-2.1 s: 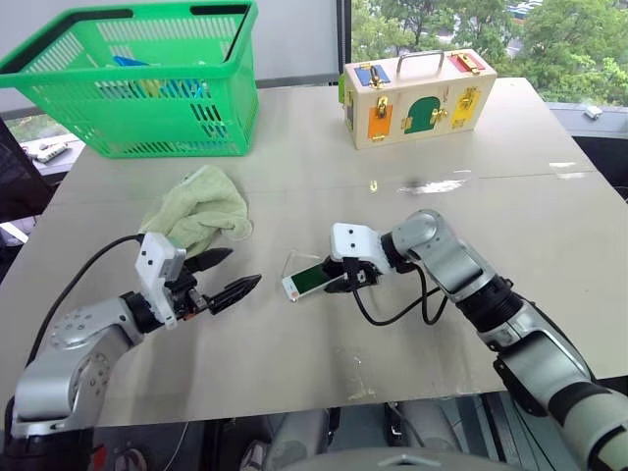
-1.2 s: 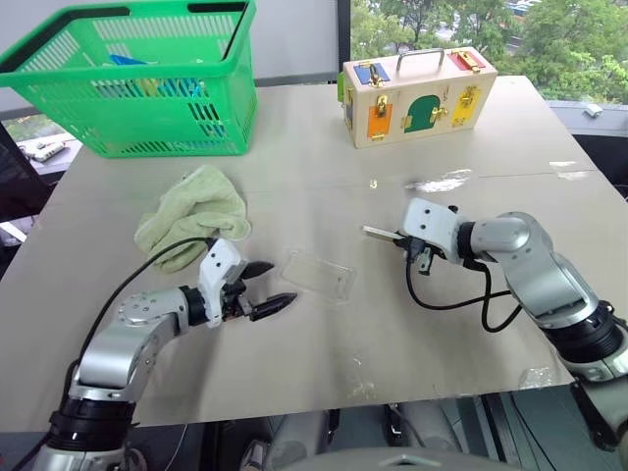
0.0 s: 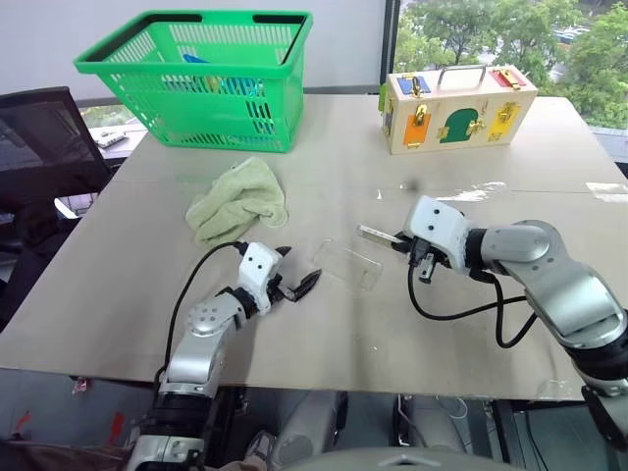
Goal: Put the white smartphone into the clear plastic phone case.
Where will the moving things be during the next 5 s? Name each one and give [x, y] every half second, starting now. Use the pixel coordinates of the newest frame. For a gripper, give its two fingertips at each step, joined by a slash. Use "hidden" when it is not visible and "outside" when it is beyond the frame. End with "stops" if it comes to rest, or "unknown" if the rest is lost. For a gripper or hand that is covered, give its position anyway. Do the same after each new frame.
white smartphone: [387, 238] [380, 244] [373, 250] [368, 256] [368, 258] [374, 256] [382, 251] [385, 248] [382, 248] [394, 244] [405, 235]
clear plastic phone case: [347, 264] [346, 262] [345, 260] [343, 258] [340, 257] [343, 257] [351, 256] [352, 256] [348, 257] [362, 255] [382, 251]
left gripper: [292, 247]/[322, 270] [289, 240]/[319, 262] [286, 229]/[314, 252] [283, 218]/[311, 241] [288, 208]/[315, 231] [281, 208]/[310, 229] [273, 210]/[303, 229] [272, 212]/[302, 229] [272, 211]/[303, 227] [270, 213]/[302, 231] [267, 214]/[299, 231]
right gripper: [395, 235]/[391, 246] [388, 239]/[383, 253] [380, 244]/[373, 262] [368, 244]/[359, 269] [339, 226]/[326, 268] [342, 231]/[332, 270] [378, 242]/[364, 275] [394, 248]/[377, 278] [376, 244]/[355, 280] [391, 250]/[375, 278] [414, 238]/[403, 266]

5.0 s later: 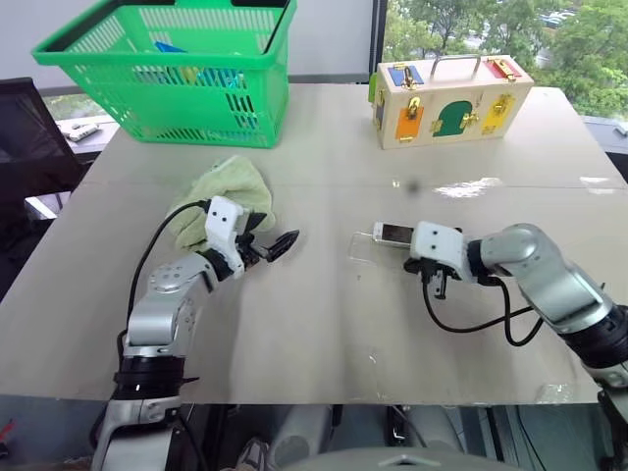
white smartphone: [405, 235] [400, 235] [394, 234] [388, 234] [382, 235] [377, 235] [369, 238] [371, 250] [368, 251] stops
clear plastic phone case: [382, 251] [380, 250] [373, 251] [366, 252] stops
left gripper: [267, 214]/[299, 231] [299, 219]/[325, 247] [302, 233]/[326, 265] [298, 244]/[321, 277] [294, 247]/[318, 279] [292, 245]/[316, 278] [290, 243]/[314, 274] stops
right gripper: [414, 238]/[403, 266] [416, 208]/[399, 244] [401, 217]/[391, 247] [389, 222]/[382, 247] [383, 222]/[376, 245] [377, 223]/[373, 246] [371, 224]/[366, 252] [374, 239]/[366, 264] [371, 240]/[363, 265] [367, 241]/[360, 266] [360, 243]/[355, 262]

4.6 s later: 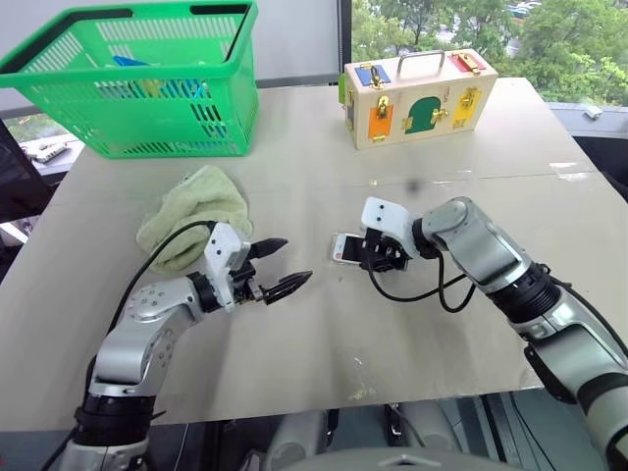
white smartphone: [365, 251] [366, 252] [367, 252] [368, 254] [371, 256] [375, 253] [383, 253] [382, 253] [374, 253] stops
clear plastic phone case: [363, 251] [364, 252] [366, 253] [367, 255] [370, 256] [373, 253] [381, 253] [381, 254] [375, 254] stops
left gripper: [289, 240]/[313, 272] [288, 239]/[313, 269] [287, 237]/[312, 267] [287, 234]/[313, 264] [295, 236]/[314, 257] [311, 237]/[313, 240] [322, 242]/[324, 245] [334, 249]/[337, 252] [338, 255]/[340, 258] [346, 253]/[348, 257] [357, 253]/[360, 257]
right gripper: [367, 241]/[360, 266] [358, 243]/[353, 261] [349, 245]/[346, 257] [344, 248]/[344, 256] [359, 245]/[359, 251] [401, 235]/[400, 239] [419, 246]/[417, 250] [418, 248]/[416, 252] [407, 245]/[405, 249] [404, 244]/[402, 248] [399, 244]/[398, 248]

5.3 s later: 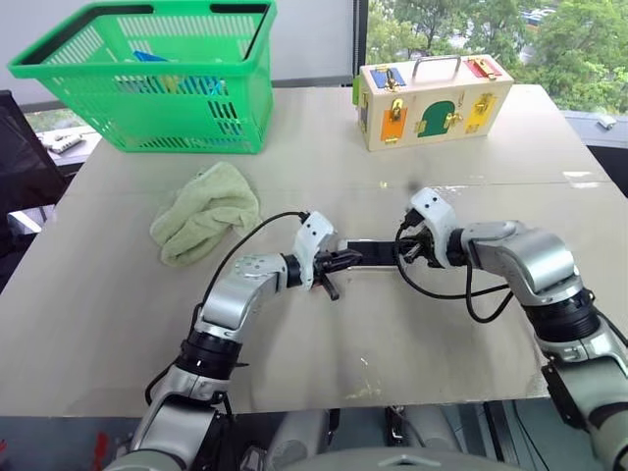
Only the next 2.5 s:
left gripper: [360, 253]/[363, 257] [366, 260]/[369, 263] [363, 264]/[366, 267] [365, 259]/[368, 262] [359, 254]/[363, 257] [343, 229]/[350, 234]
right gripper: [394, 244]/[394, 248] [388, 251]/[387, 255] [385, 280]/[383, 285] [380, 256]/[380, 261] [394, 251]/[392, 255] [403, 236]/[396, 244]

